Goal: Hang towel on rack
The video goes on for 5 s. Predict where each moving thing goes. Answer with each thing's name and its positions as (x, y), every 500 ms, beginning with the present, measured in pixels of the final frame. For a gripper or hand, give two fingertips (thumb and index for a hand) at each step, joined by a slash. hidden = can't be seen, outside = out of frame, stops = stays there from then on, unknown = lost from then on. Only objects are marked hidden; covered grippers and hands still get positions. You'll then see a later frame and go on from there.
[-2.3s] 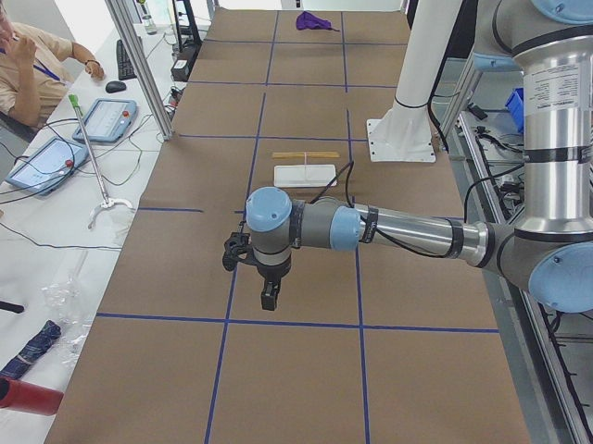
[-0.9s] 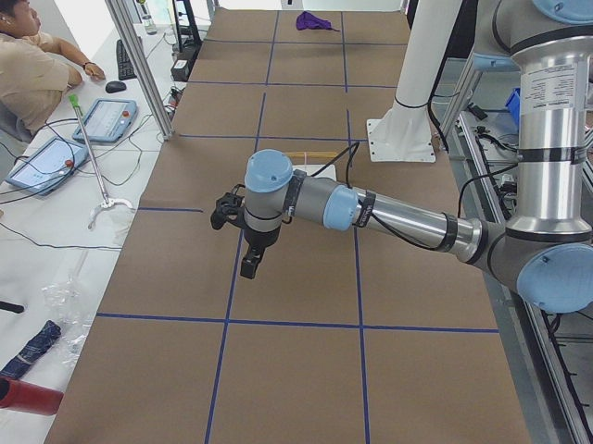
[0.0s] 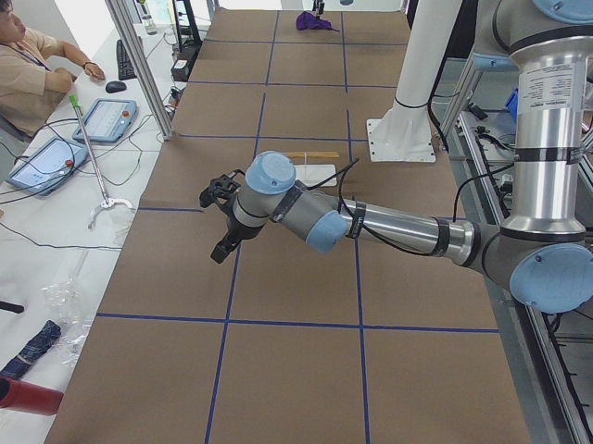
purple towel: (312, 21) (312, 21) (312, 21) (312, 21) (311, 21) (299, 24) (283, 27) (277, 49) (272, 72) (269, 91) (276, 97)
hand on the left: (71, 79)/(76, 79) (74, 79)/(78, 81) (77, 79)/(81, 83) (81, 75)/(86, 80) (87, 71)/(93, 75) (88, 70)/(96, 74) (89, 71)/(96, 75) (84, 68)/(91, 71) (80, 64)/(86, 67) (77, 62)/(82, 64) (82, 65)/(89, 68)
hand on the right: (93, 76)/(102, 80) (86, 78)/(94, 83) (80, 81)/(87, 86) (81, 79)/(87, 85) (86, 75)/(91, 82) (88, 72)/(93, 80) (89, 70)/(95, 79) stops
robot's left gripper: (219, 258)/(242, 235) (227, 250)/(250, 226) (229, 254)/(251, 230) (229, 253)/(251, 229) (228, 251)/(251, 228) (222, 245)/(248, 224) (220, 244)/(246, 223) (221, 227)/(241, 203) (224, 192)/(235, 167) (238, 161)/(237, 142) (256, 129)/(249, 112)
robot's right gripper: (317, 23)/(314, 15) (323, 27)/(320, 20) (325, 30)/(322, 24) (325, 30)/(324, 27) (322, 28)/(322, 28) (305, 19)/(305, 19) outside (258, 7)/(257, 7) (258, 43)/(258, 43) (270, 71)/(270, 71) (283, 75)/(282, 75)

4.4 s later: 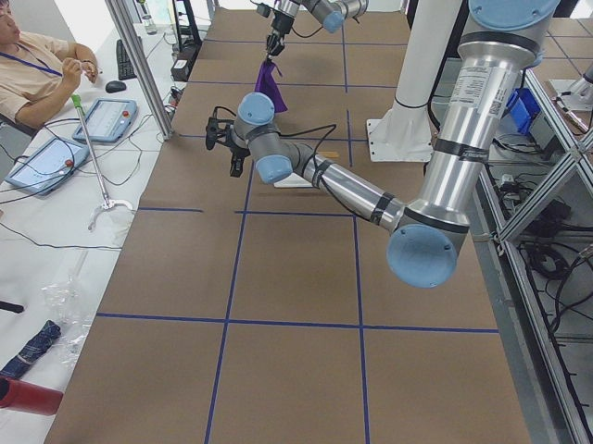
purple towel: (268, 91) (275, 96) (282, 102) (284, 104) (283, 106) (284, 122) (286, 137) (286, 153) (284, 159) stops
hand on the left: (76, 61)/(82, 64) (82, 65)/(88, 68) (87, 68)/(95, 72) stops
robot's left gripper: (236, 166)/(236, 146) (253, 132)/(246, 115) (272, 118)/(263, 102) (280, 116)/(271, 102) (277, 109)/(276, 108) (277, 109)/(277, 108) (281, 115)/(281, 114) (286, 150)/(286, 150) (281, 178)/(281, 177) (278, 184)/(279, 180) (265, 212)/(273, 194)
robot's right gripper: (268, 69)/(268, 69) (282, 75)/(282, 75) (284, 73)/(283, 73) (283, 71)/(282, 71) (282, 71)/(282, 71) (283, 74)/(281, 72) (284, 75)/(276, 66) (278, 55)/(270, 43) (282, 40)/(275, 28) (286, 31)/(280, 18) (290, 21)/(288, 10)

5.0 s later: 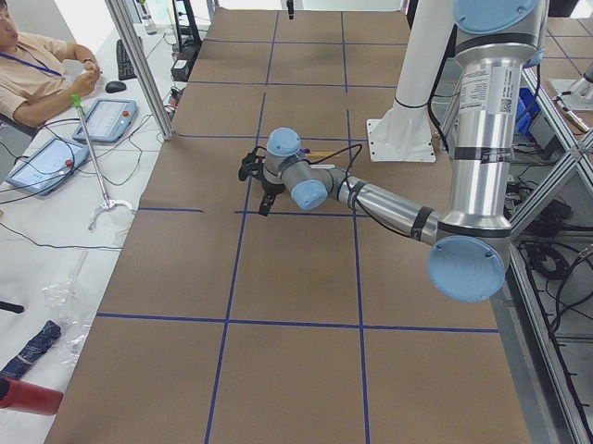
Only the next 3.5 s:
robot's left gripper: (265, 212)/(273, 194) (248, 266)/(259, 241) (253, 318)/(266, 288) (269, 336)/(279, 304) (267, 334)/(277, 302) (267, 326)/(276, 293) (263, 317)/(273, 285) (262, 317)/(272, 285)
robot's right gripper: (290, 21)/(288, 10) (302, 9)/outside (304, 9)/(305, 0) (300, 12)/(302, 4) stops

